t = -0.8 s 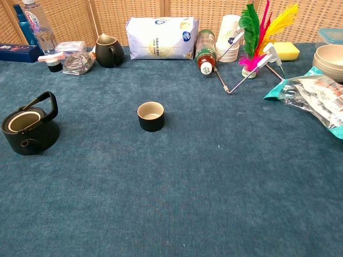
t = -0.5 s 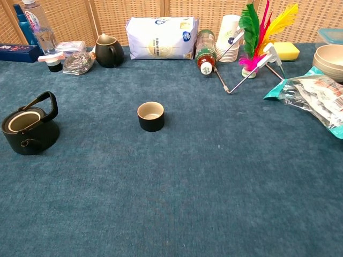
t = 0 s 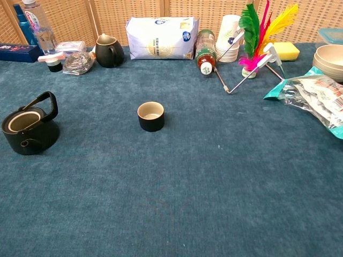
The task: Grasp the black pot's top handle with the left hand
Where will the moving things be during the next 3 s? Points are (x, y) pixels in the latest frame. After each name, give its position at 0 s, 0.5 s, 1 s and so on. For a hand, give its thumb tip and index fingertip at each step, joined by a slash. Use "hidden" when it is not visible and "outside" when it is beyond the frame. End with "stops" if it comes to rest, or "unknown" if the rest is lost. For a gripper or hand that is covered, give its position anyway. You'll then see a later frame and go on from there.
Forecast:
black teapot with top handle: (31, 127) (31, 127) (31, 127) (31, 127) (29, 130) (21, 136) (25, 128)
left robot hand: outside (17, 107)/(46, 45) (33, 105)/(63, 47) (49, 111)/(81, 55) (61, 116)/(85, 71) (55, 120)/(43, 101) (53, 110)/(39, 89)

